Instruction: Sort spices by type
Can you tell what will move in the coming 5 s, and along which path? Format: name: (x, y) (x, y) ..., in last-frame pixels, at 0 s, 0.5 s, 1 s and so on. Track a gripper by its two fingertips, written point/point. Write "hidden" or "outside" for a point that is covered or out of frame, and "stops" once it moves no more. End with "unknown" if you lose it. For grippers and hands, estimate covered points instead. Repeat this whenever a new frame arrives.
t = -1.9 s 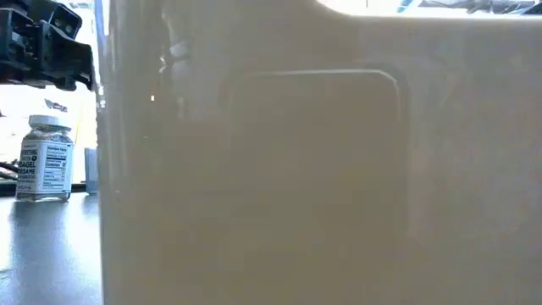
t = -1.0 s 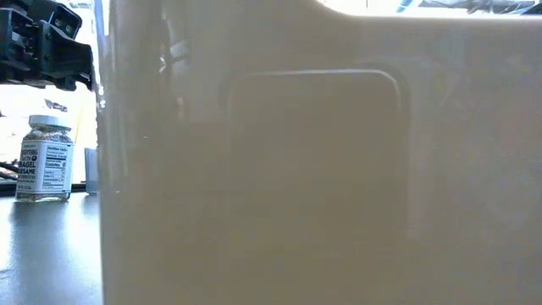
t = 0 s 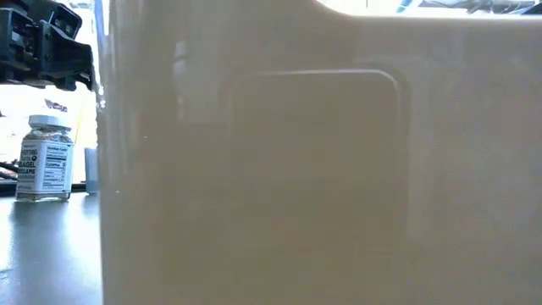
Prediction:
right gripper: outside outside outside outside outside outside outside outside (406, 42)/(449, 42) (402, 62)/(446, 62) (402, 87)/(448, 87)

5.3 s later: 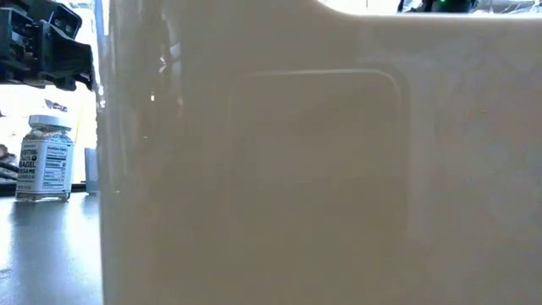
right gripper: (406, 102)/(453, 102) (422, 118)/(469, 118) (437, 132)/(480, 132) (444, 139)/(483, 139) (449, 144)/(483, 144) (449, 144)/(483, 144) (449, 144)/(483, 144) (449, 143)/(483, 143) (447, 134)/(481, 134) (436, 93)/(470, 93) outside

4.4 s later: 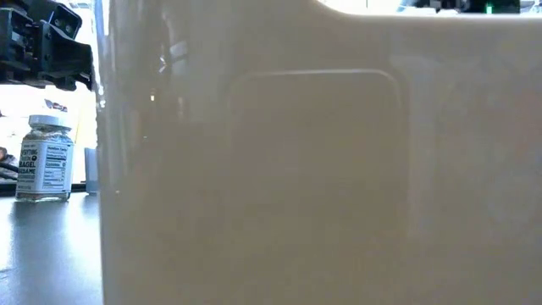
right gripper: (436, 93)/(470, 93) outside outside outside outside (356, 105)/(406, 105) (357, 120)/(407, 120) (360, 127)/(411, 127) stops

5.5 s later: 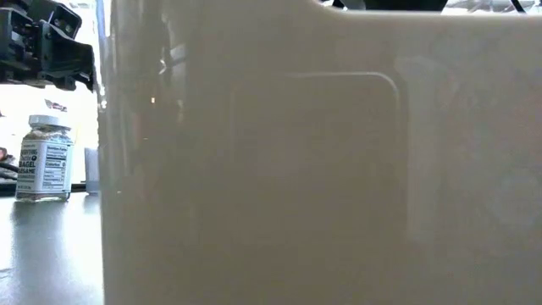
right gripper: (360, 127)/(411, 127) (360, 127)/(411, 127) (360, 127)/(411, 127) (360, 127)/(411, 127) (360, 127)/(411, 127) (360, 127)/(411, 127) (360, 127)/(411, 127) (347, 119)/(398, 119) (326, 102)/(377, 102) (322, 97)/(373, 97) (322, 97)/(373, 97)

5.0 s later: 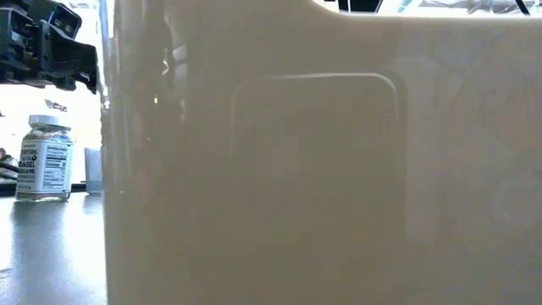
right gripper: (322, 97)/(373, 97) (329, 97)/(380, 97) (328, 97)/(378, 97) (324, 97)/(375, 97) (327, 102)/(378, 102) (344, 118)/(395, 118) (347, 123)/(398, 123) stops

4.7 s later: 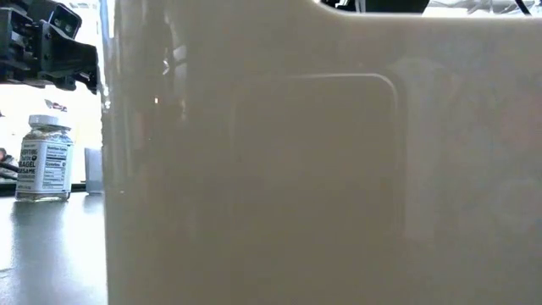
right gripper: (347, 123)/(398, 123) (347, 123)/(398, 123) (347, 123)/(398, 123) (347, 123)/(398, 123) (344, 103)/(398, 103) outside outside outside outside (419, 11)/(478, 17) (400, 25)/(461, 32)

